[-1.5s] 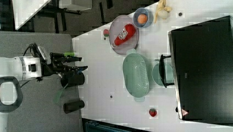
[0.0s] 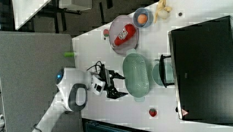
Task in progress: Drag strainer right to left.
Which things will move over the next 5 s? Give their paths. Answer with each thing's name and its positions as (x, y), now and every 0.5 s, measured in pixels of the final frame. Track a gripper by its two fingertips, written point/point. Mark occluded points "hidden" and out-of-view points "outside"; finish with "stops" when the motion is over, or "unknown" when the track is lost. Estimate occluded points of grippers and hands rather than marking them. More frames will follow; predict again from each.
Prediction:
green oval strainer: (136, 75) (136, 75) (136, 76) (135, 77) (127, 77) (121, 78) (113, 79) (105, 79) (100, 79) (97, 81) (96, 81)
black robot gripper: (125, 78)/(128, 94) (130, 72)/(133, 87) (133, 72)/(135, 87) (135, 74)/(136, 89) (127, 75)/(129, 89) (118, 75)/(119, 88) (111, 76)/(112, 89) (104, 76)/(105, 88) (99, 77)/(100, 88) (97, 79)/(98, 90) (91, 78)/(93, 89)

